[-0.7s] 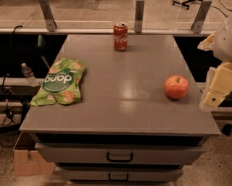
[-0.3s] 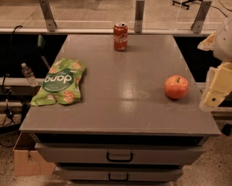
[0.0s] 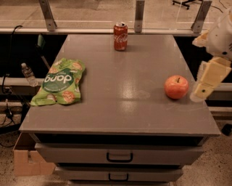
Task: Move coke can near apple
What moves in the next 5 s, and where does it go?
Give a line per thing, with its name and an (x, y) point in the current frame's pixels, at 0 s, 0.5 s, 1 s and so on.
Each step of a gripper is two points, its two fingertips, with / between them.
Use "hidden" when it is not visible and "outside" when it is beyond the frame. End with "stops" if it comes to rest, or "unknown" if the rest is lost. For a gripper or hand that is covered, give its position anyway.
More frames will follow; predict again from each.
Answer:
red Coca-Cola can: (121, 37) (121, 37) (121, 37) (121, 37) (121, 37) (121, 37) (121, 37) (121, 36) (122, 33) (125, 31) (131, 29)
robot gripper with yellow fingers: (195, 98)/(194, 43) (167, 75)/(174, 32) (149, 63)/(160, 26) (135, 55)/(148, 24) (121, 47)/(136, 23) (111, 39)/(125, 23) (107, 33)/(118, 24) (109, 32)/(117, 25) (112, 30)/(118, 22) (116, 27)/(120, 19) (121, 25)/(126, 17)

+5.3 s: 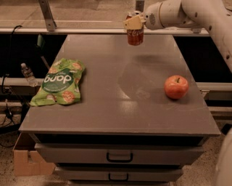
red Coca-Cola can: (135, 28) (144, 37) (153, 47) (160, 53) (167, 59) (172, 64) (171, 64) stops
robot gripper with yellow fingers: (125, 24)/(129, 16) (134, 33)/(138, 25) (143, 43)/(147, 34) (150, 49)/(154, 40) (158, 55)/(162, 47) (162, 59)/(167, 51) (160, 62)/(167, 52) (159, 64)/(168, 54) (160, 66)/(169, 56) (184, 61)/(191, 55) (216, 49)/(221, 45)

